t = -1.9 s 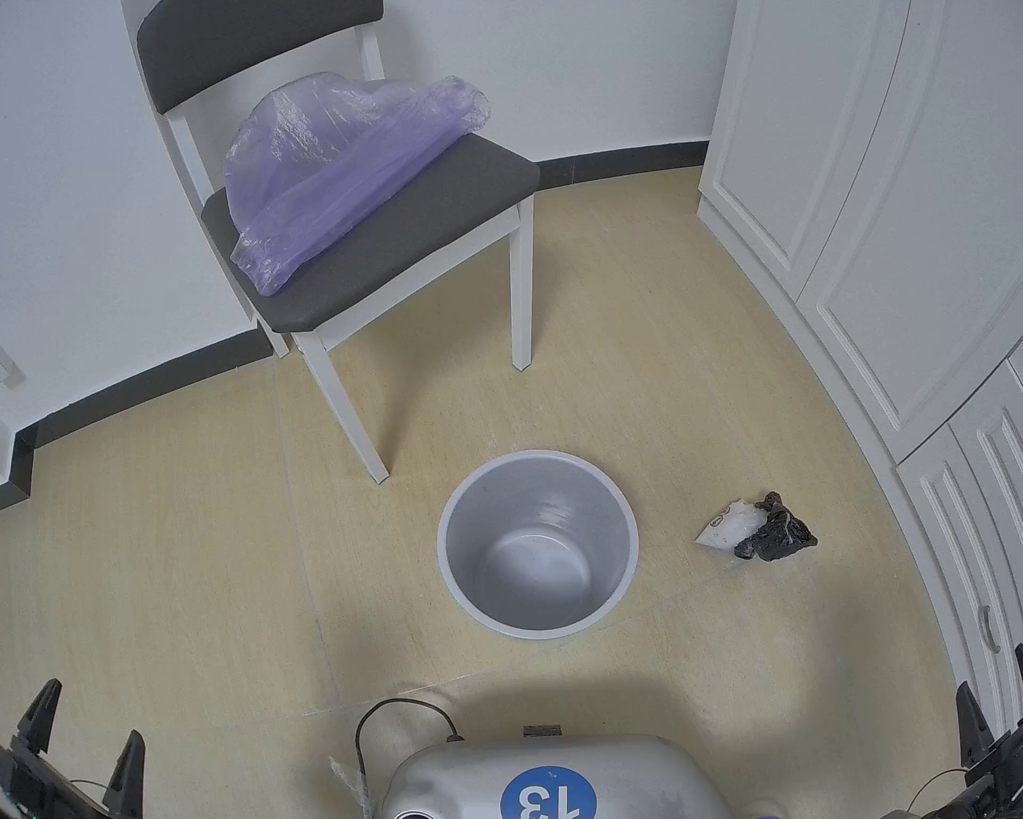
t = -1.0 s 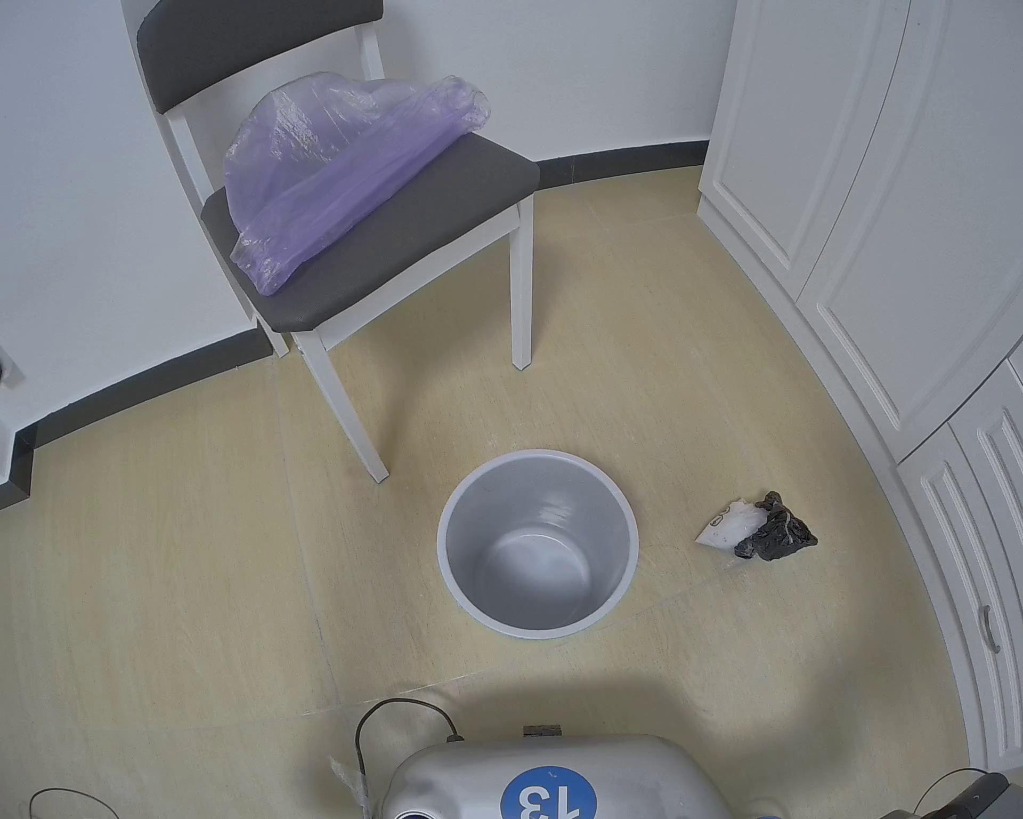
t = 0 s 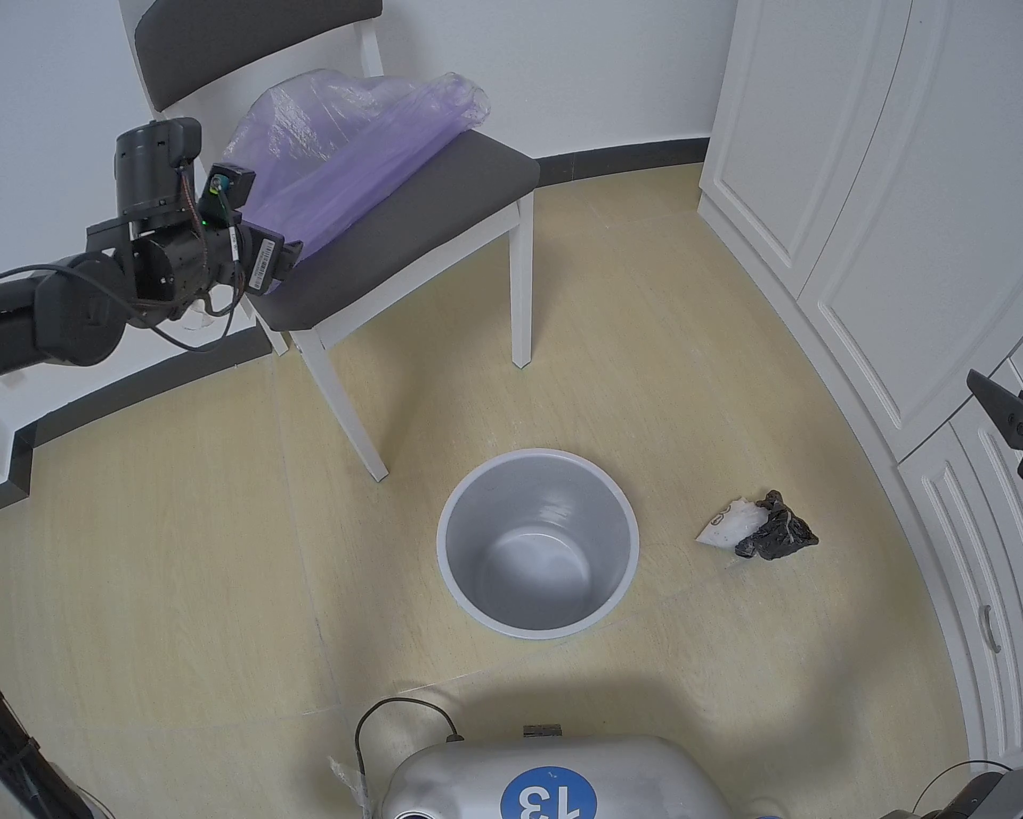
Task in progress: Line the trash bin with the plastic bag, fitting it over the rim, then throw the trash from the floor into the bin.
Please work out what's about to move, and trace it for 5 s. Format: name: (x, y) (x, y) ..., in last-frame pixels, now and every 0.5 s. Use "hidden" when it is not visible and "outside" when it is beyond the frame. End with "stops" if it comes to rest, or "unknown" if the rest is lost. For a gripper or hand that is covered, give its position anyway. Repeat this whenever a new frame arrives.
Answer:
purple plastic bag: (336, 168) (336, 168) (336, 164) (336, 162) (336, 164) (337, 161) (340, 154) (347, 148) (408, 173) (518, 208) (620, 207)
robot's left gripper: (252, 240) (244, 264) (233, 241) (240, 242) (235, 250) (235, 244) (243, 205) (307, 88) outside outside outside
robot's right gripper: (1017, 403) (1015, 406) (1015, 406) (1016, 404) (1016, 404) (1016, 404) (992, 409) (942, 459) (934, 454) (903, 470) (915, 449)

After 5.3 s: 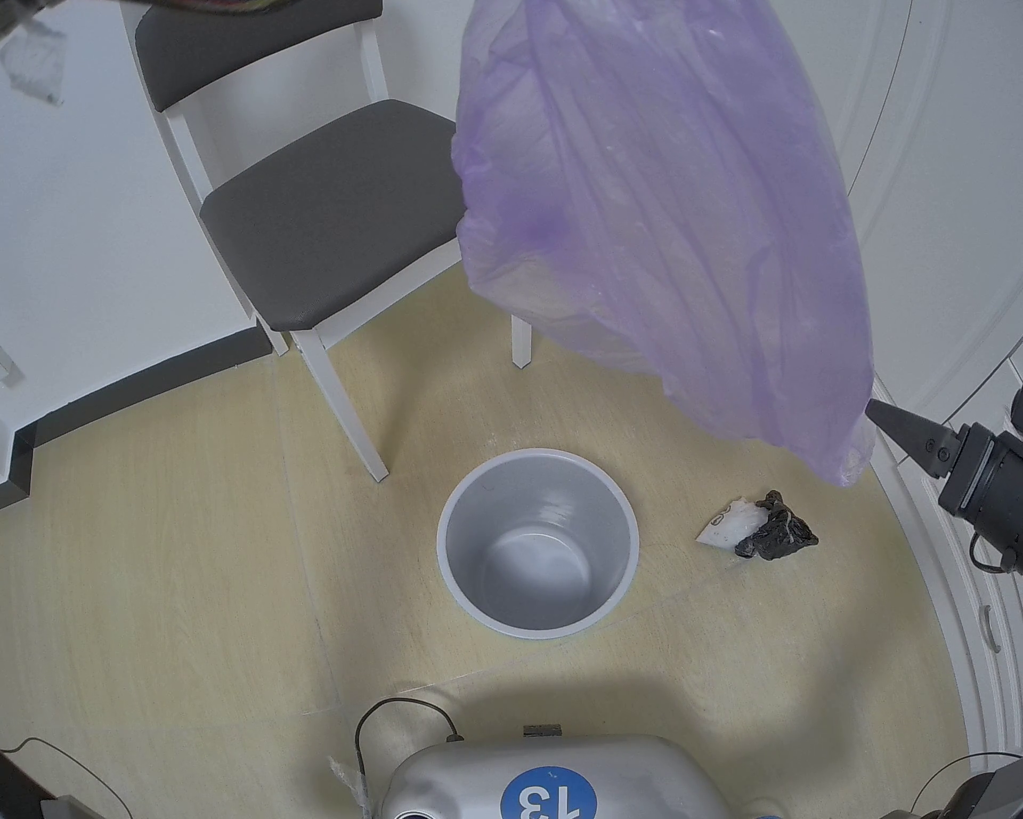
purple plastic bag: (671, 200) (639, 200) (603, 208) (604, 211) (611, 211) (623, 216) (629, 214) (635, 211) (641, 208) (637, 230) (596, 335)
robot's left gripper: outside outside outside outside outside outside outside outside outside outside (401, 214)
robot's right gripper: (924, 434) (882, 451) (823, 465) (822, 472) (797, 502) (791, 506) (778, 508) (765, 512) (757, 491) (774, 508) (806, 548)

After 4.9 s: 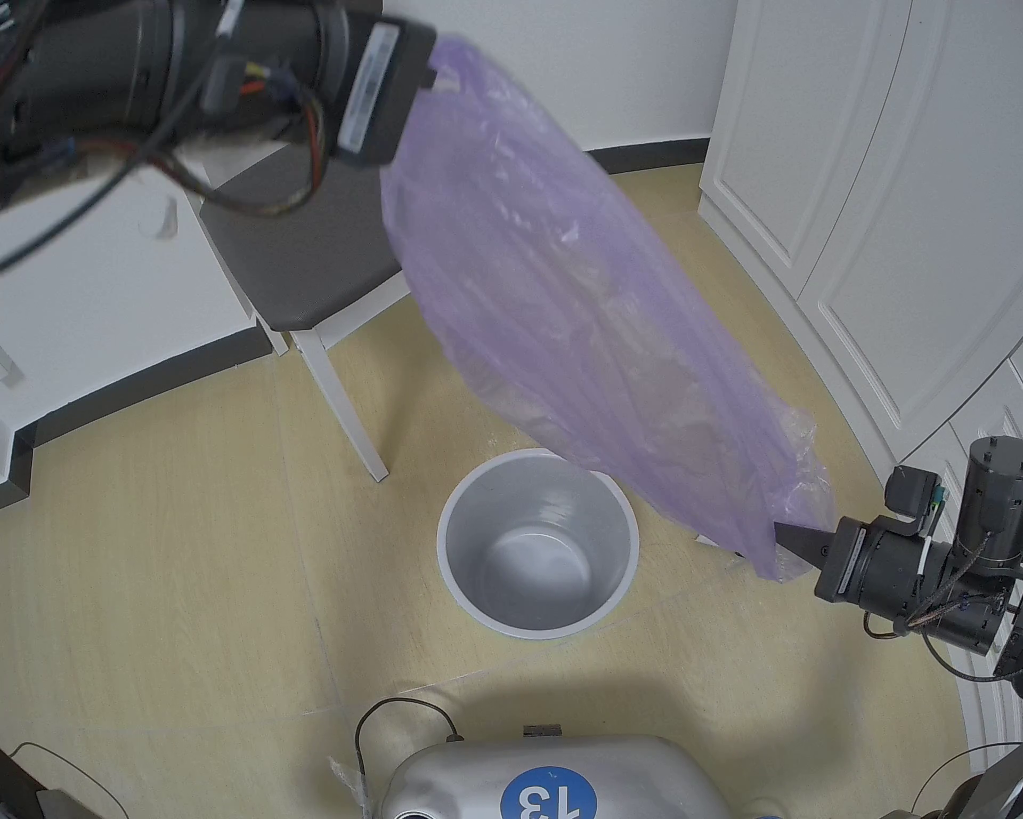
purple plastic bag: (595, 320) (603, 394) (611, 468) (624, 509) (646, 502) (667, 494) (599, 536) (563, 528) (553, 533) (556, 549) (559, 566)
robot's left gripper: (404, 127) (374, 440) (390, 455) (331, 527) (359, 491) (550, 437) (504, 486) (477, 448) (481, 450) (451, 475) (405, 557)
robot's right gripper: (799, 541) (837, 561) (852, 517) (896, 569) (909, 540) (769, 440) (678, 483) (649, 493) (643, 509) (684, 529) (708, 564)

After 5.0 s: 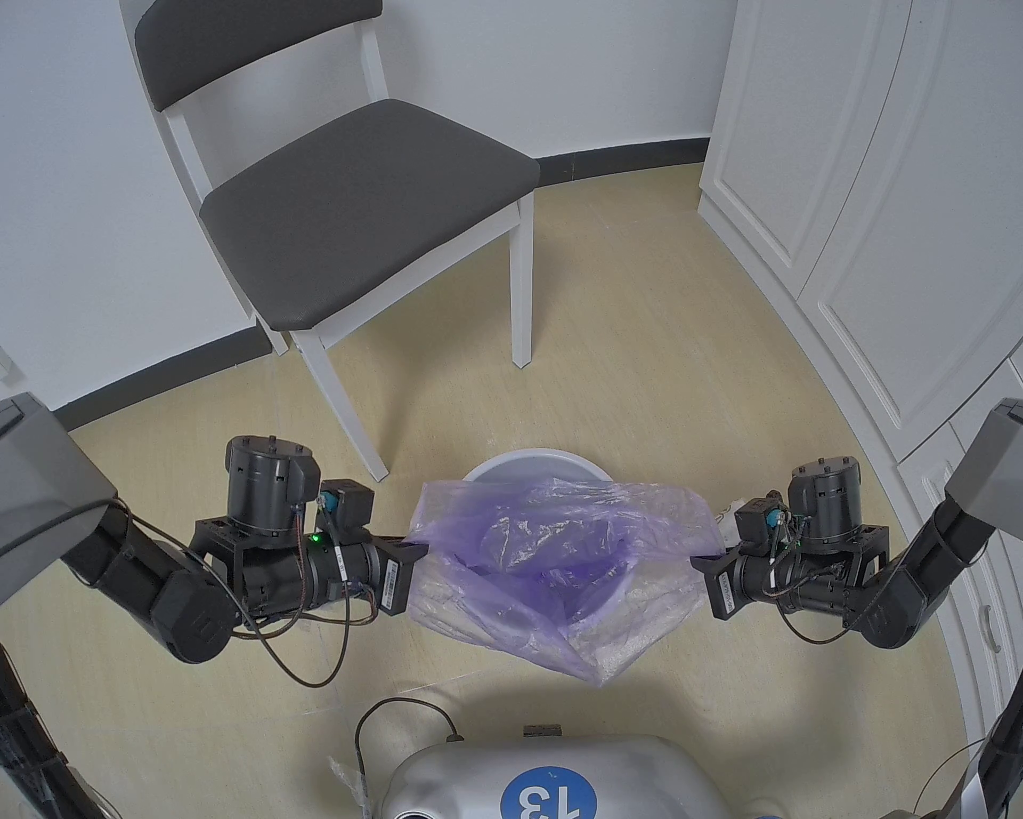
robot's left gripper: (405, 557) (410, 526) (395, 555) (391, 540) (393, 549) (399, 540) (401, 536) (406, 543) (402, 548) (394, 540) (384, 530)
robot's right gripper: (708, 564) (684, 560) (686, 577) (683, 589) (674, 591) (678, 582) (682, 541) (641, 515) (589, 520) (575, 536) (577, 530)

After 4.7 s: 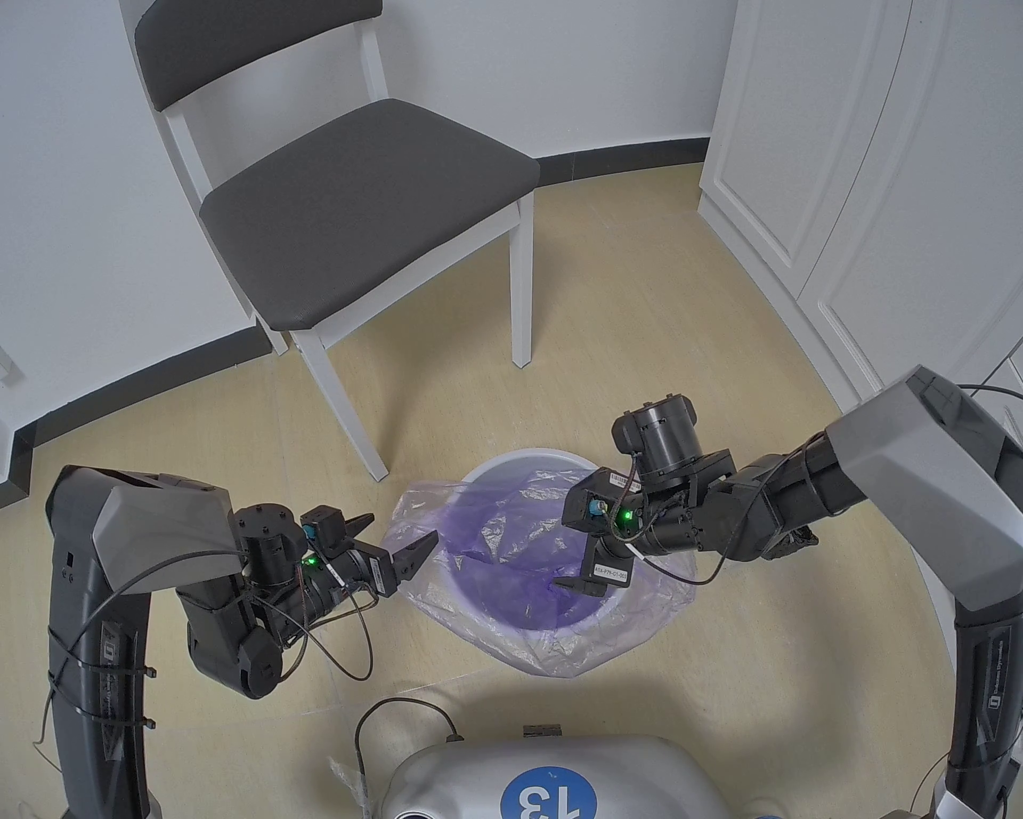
purple plastic bag: (542, 565) (542, 562) (543, 554) (545, 527) (542, 523) (540, 525) (540, 518) (543, 529) stops
robot's left gripper: (391, 537) (377, 523) (373, 515) (371, 514) (371, 513) (369, 512) (373, 510) (379, 510) (387, 512) (417, 554) (403, 522)
robot's right gripper: (576, 536) (578, 524) (588, 450) (592, 391) (582, 389) (585, 366) (595, 329) (596, 455) (630, 421) (637, 444) (631, 419)

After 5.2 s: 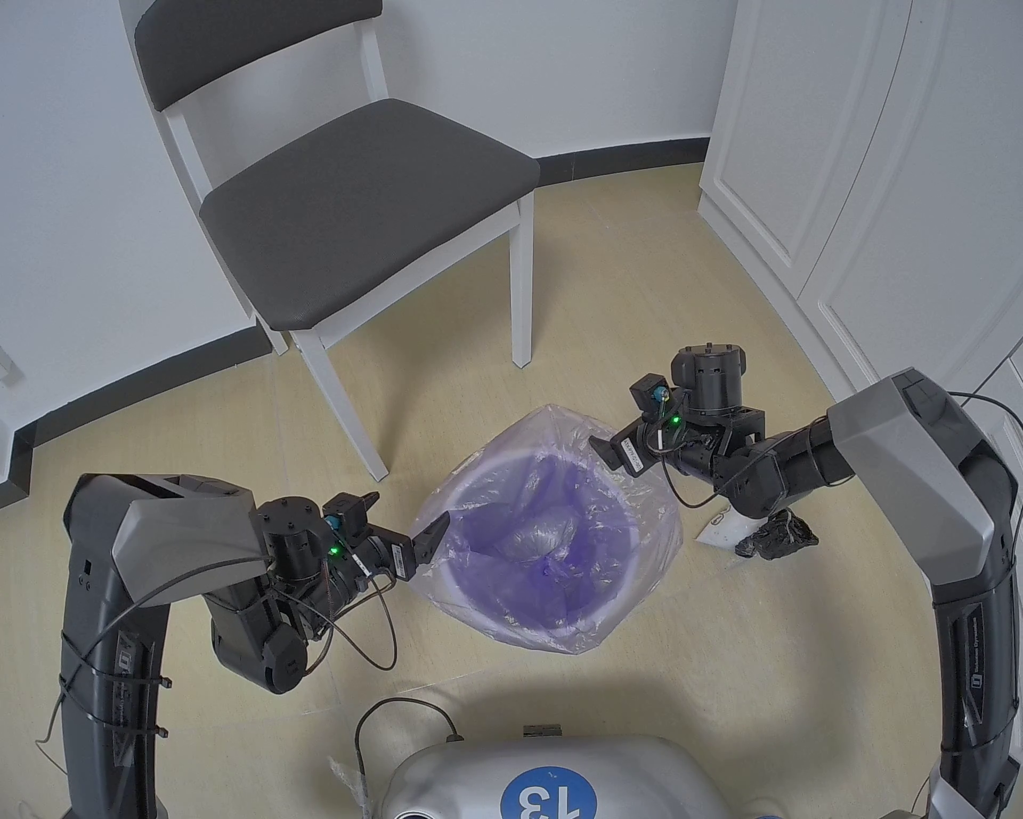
purple plastic bag: (547, 533) (546, 537) (541, 541) (533, 542) (532, 542) (531, 545) (534, 552) (533, 550) (527, 547) stops
robot's left gripper: (402, 518) (391, 516) (390, 525) (369, 500) (368, 525) (369, 549) (398, 580) (401, 562) (389, 556) (371, 566) (342, 583)
robot's right gripper: (632, 419) (632, 423) (632, 436) (637, 427) (692, 446) (688, 503) (659, 518) (651, 526) (675, 517) (715, 501) (757, 493)

